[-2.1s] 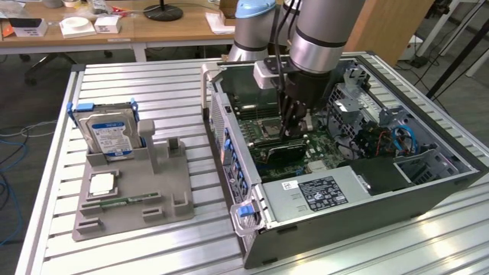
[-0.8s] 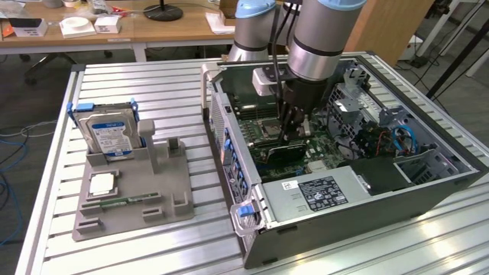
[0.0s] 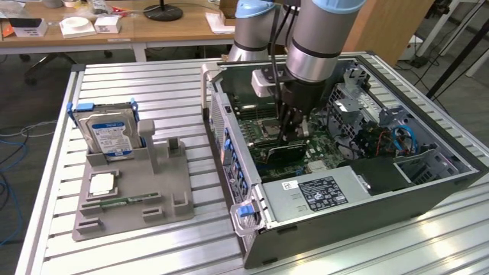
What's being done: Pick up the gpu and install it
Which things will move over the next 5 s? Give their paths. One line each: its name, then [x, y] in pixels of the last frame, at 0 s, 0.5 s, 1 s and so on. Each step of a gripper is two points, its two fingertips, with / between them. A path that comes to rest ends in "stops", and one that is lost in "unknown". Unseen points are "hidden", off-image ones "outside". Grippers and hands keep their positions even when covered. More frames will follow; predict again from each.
gripper: [281, 144]/[282, 145] [280, 146]/[281, 148] [280, 148]/[280, 149] [281, 143]/[282, 144] [279, 141]/[279, 142] [273, 142]/[273, 143] [266, 142]/[267, 144] [261, 143]/[261, 144] [256, 143]/[257, 144] [252, 143]/[253, 145] [249, 144]/[249, 145]

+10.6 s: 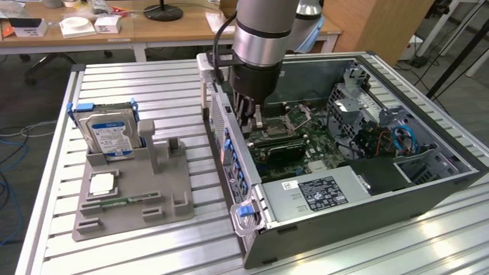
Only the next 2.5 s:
gripper: [242, 138]/[242, 139] [245, 136]/[245, 137] [253, 135]/[253, 136] [262, 134]/[263, 135] [272, 134]/[273, 135] [280, 134]/[281, 136]

